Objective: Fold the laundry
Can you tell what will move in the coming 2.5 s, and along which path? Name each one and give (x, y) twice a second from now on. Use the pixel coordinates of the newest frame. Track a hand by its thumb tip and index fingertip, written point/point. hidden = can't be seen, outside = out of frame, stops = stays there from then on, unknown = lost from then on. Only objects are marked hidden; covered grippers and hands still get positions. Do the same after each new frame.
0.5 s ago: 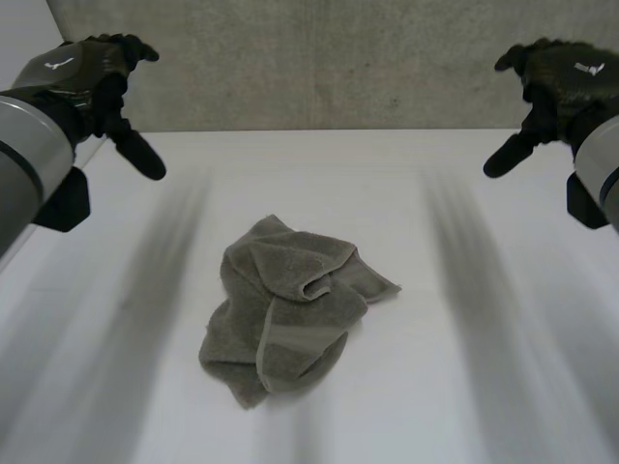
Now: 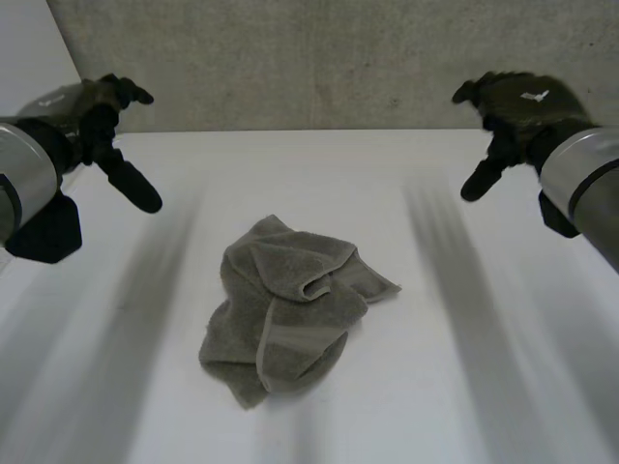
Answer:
gray towel: (287, 305) (287, 305) (287, 306) (315, 119) (347, 217) (363, 224)
left hand: (155, 206)/(151, 101) (268, 366)/(269, 282) (264, 335)/(272, 311) outside (212, 246)/(217, 224) (193, 226)/(197, 206)
right hand: (467, 195)/(455, 100) (381, 265)/(340, 203) (331, 257)/(315, 239) outside (444, 269)/(433, 239) (479, 300)/(465, 233)

